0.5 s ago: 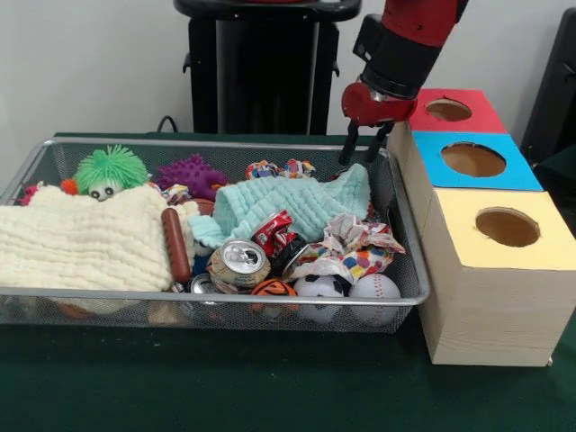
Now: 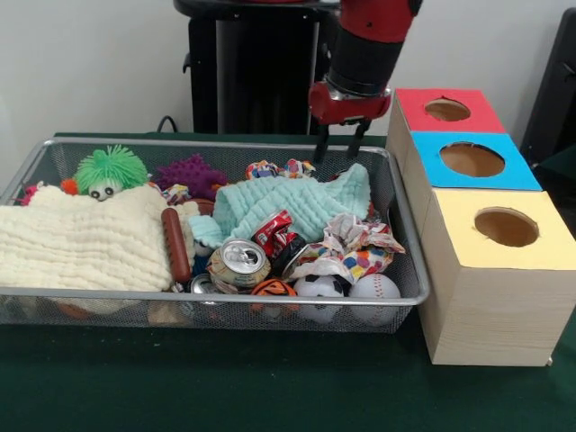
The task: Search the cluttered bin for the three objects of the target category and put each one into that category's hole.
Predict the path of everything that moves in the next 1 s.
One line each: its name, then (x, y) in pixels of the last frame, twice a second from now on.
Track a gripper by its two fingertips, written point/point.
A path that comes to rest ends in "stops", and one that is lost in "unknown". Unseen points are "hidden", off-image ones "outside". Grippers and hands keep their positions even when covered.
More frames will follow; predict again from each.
gripper: (341, 158)/(318, 162) (312, 149)/(287, 152) (332, 161)/(307, 167)

